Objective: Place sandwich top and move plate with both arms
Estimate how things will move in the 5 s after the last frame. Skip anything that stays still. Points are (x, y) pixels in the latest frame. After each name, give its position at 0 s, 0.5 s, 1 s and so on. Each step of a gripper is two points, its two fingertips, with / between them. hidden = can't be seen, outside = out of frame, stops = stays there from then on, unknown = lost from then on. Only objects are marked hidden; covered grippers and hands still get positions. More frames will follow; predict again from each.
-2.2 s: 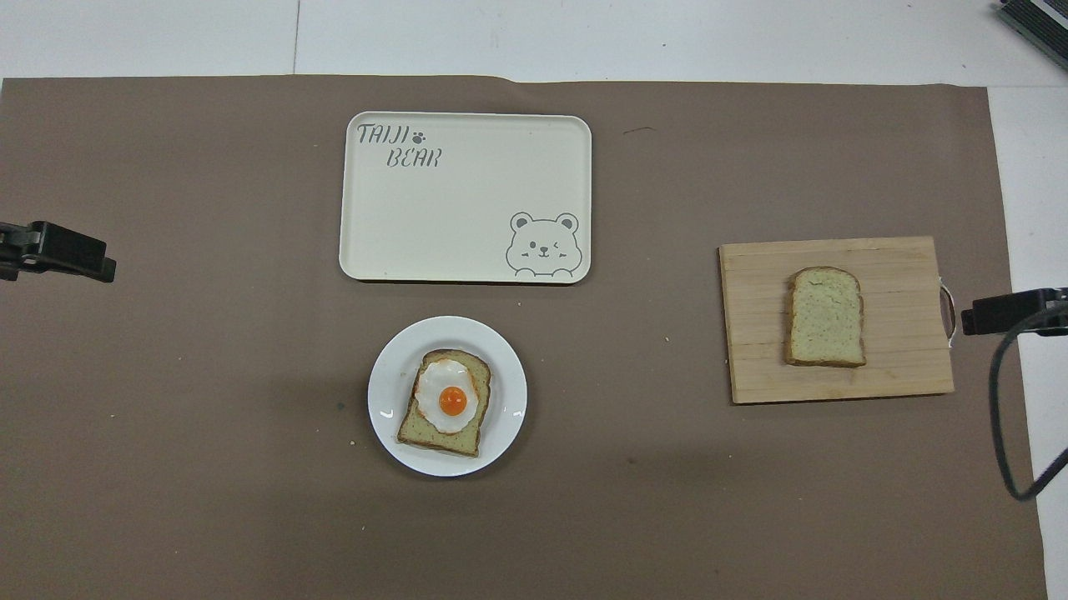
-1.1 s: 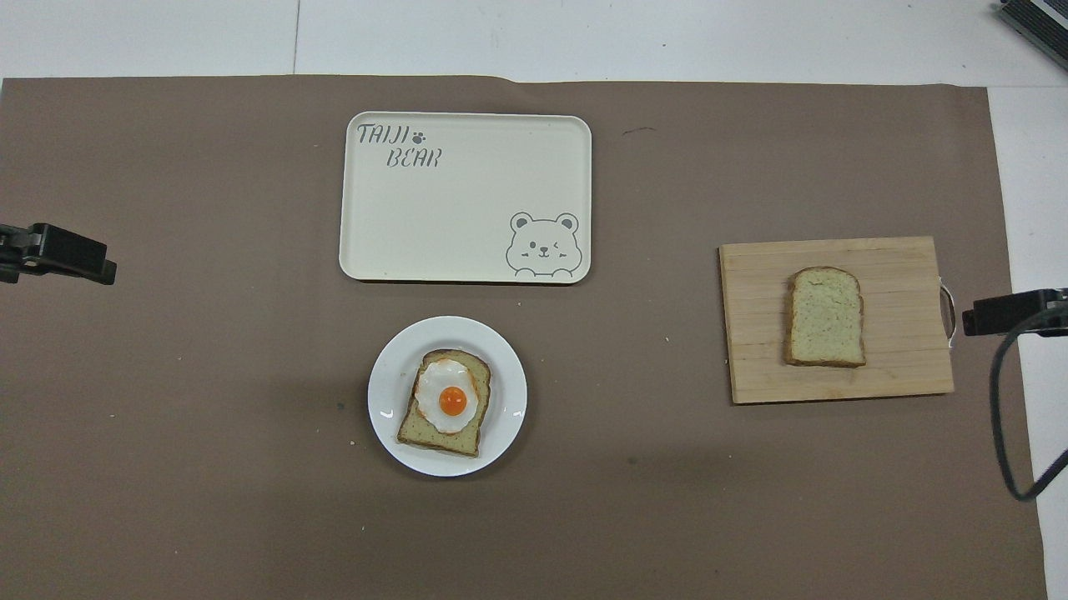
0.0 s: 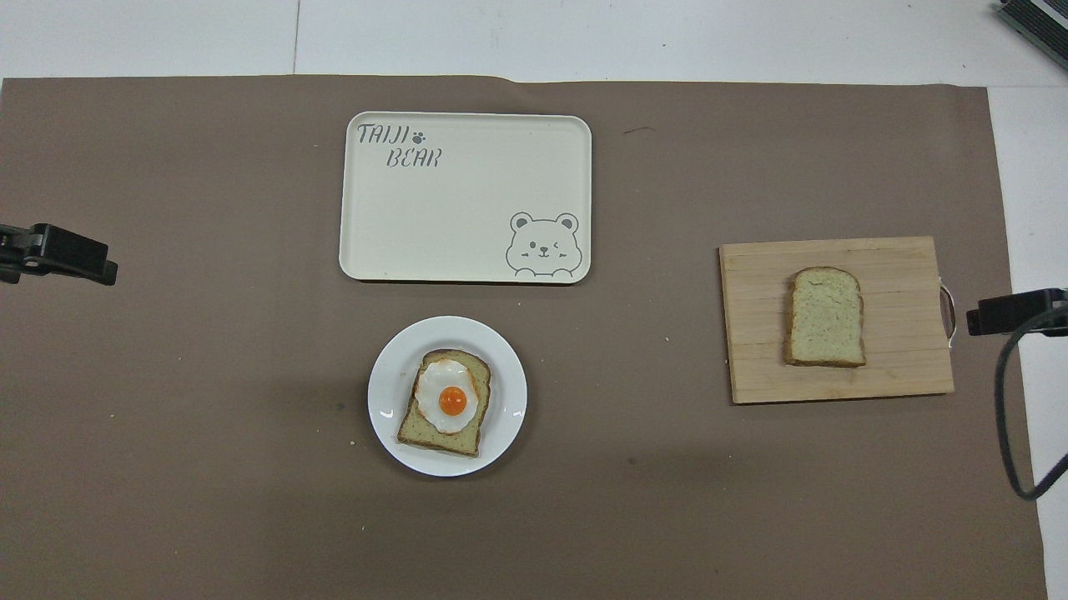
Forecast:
robot's right gripper: outside/(974, 321) outside/(974, 321) outside/(974, 321) outside/(974, 321) outside/(969, 324) (1038, 325)/(945, 329) (976, 321)/(894, 324) (929, 308)/(856, 314) (908, 293)/(843, 295) (896, 290)/(838, 288) (880, 292)/(827, 289)

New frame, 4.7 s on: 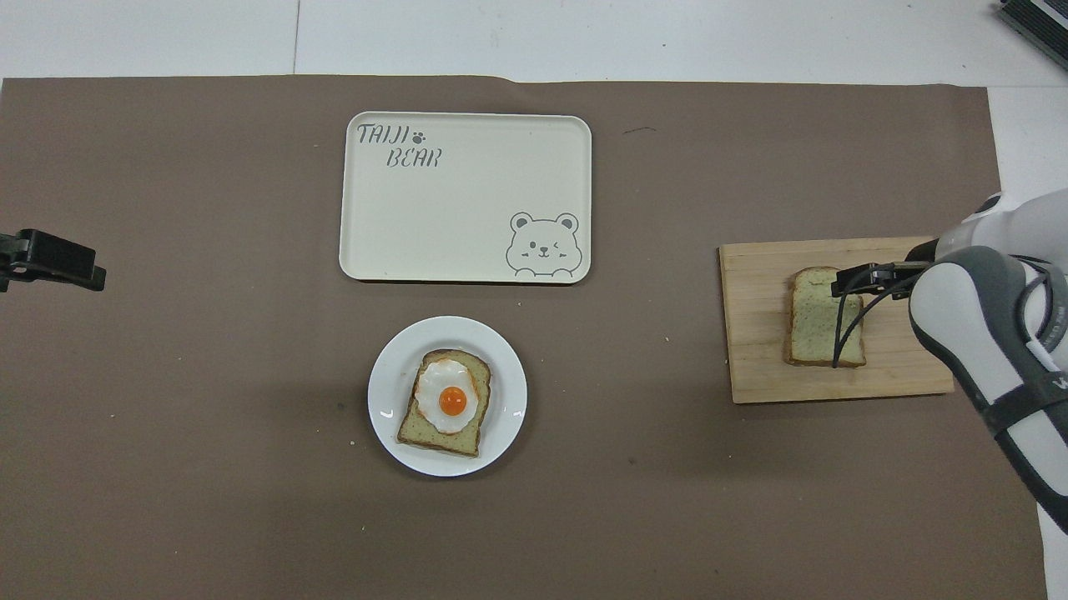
plain bread slice: (824, 317) (824, 317) (824, 317) (824, 317) (823, 316) (819, 312) (817, 307) (815, 305) (745, 323) (663, 339) (606, 346)
robot's right gripper: (891, 291)/(834, 289) (875, 292)/(822, 290) (869, 294)/(822, 293) (861, 299)/(821, 298) (850, 298)/(835, 297) (845, 290)/(841, 290) (853, 285)/(850, 285) (839, 286)/(835, 286) (777, 299)/(774, 299) (698, 317)/(695, 317) (619, 327)/(615, 326)

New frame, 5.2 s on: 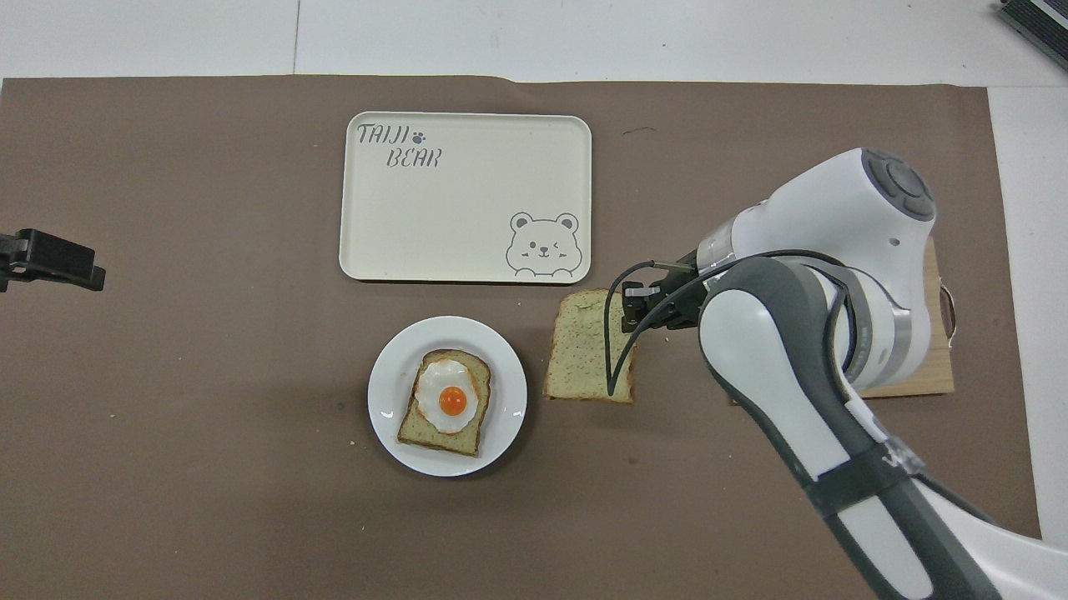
plain bread slice: (591, 347) (512, 355) (453, 393) (439, 405) stops
robot's left gripper: (92, 279)/(2, 281) (92, 279)/(2, 281) (92, 279)/(2, 281) (92, 279)/(2, 281) (96, 279)/(5, 281) (99, 277)/(8, 279) (155, 271)/(79, 274) (204, 282)/(141, 287) (280, 328)/(239, 326) (337, 364)/(309, 360) (369, 387)/(348, 380)
robot's right gripper: (582, 331)/(578, 330) (532, 346)/(528, 345) (484, 377)/(479, 377) (476, 382)/(472, 382) (468, 386)/(463, 386) (507, 366)/(463, 368) (591, 312)/(532, 314) (713, 270)/(648, 271) (798, 252)/(725, 252) (899, 257)/(819, 252) (979, 295)/(889, 289)

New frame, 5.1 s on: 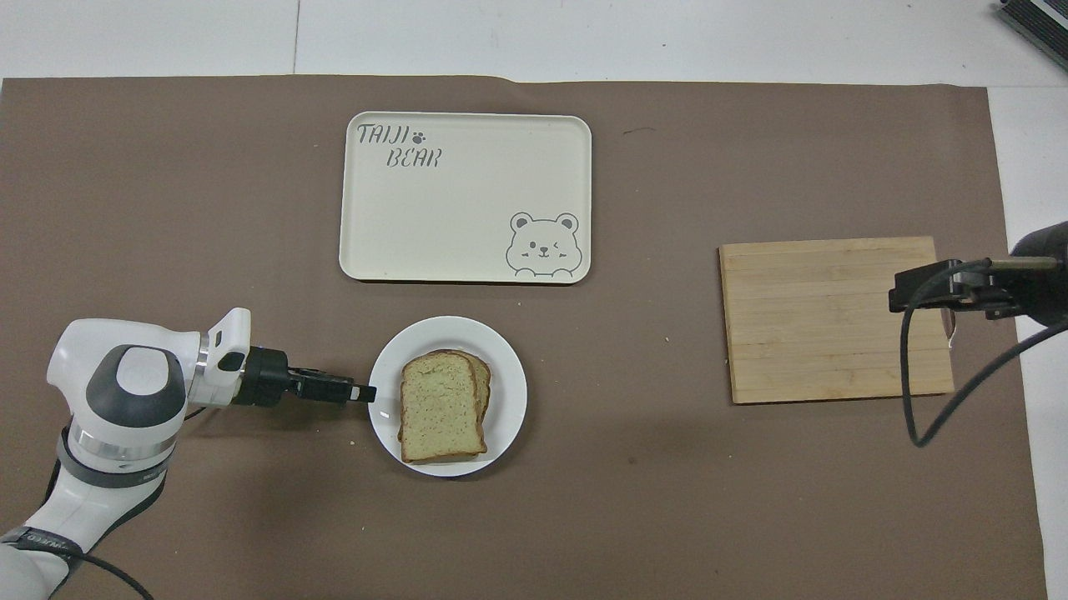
plain bread slice: (442, 407) (443, 413) (444, 419) (441, 382) (439, 307) (452, 223) (459, 207) (464, 220) stops
round white plate: (447, 395) (448, 397) (449, 392) (443, 355) (440, 281) (450, 199) (459, 186) (462, 200) stops
bread slice with fried egg: (446, 403) (448, 405) (451, 403) (445, 366) (443, 293) (455, 213) (463, 199) (466, 214) stops
robot's left gripper: (372, 390)/(352, 383) (386, 403)/(375, 398) (393, 407)/(392, 406) (381, 374)/(380, 374) (373, 296)/(373, 297) (393, 222)/(392, 223) (400, 207)/(399, 208) (409, 225)/(408, 226) (407, 211)/(396, 224) (349, 218)/(318, 235) (279, 244)/(228, 251)
robot's right gripper: (985, 307)/(893, 301) (1066, 323)/(975, 313) outside/(1000, 297) outside/(1009, 296) outside/(993, 304) stops

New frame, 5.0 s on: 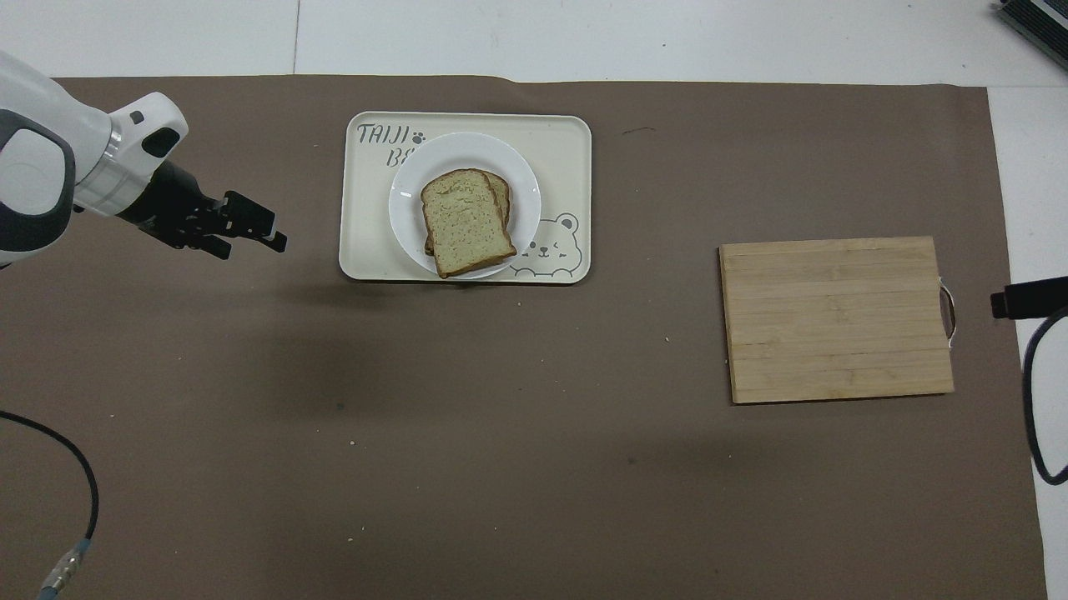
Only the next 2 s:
robot's left gripper: (276, 244)/(224, 251) (194, 234)/(124, 238) (123, 229)/(33, 236) (96, 271)/outside (91, 285)/outside

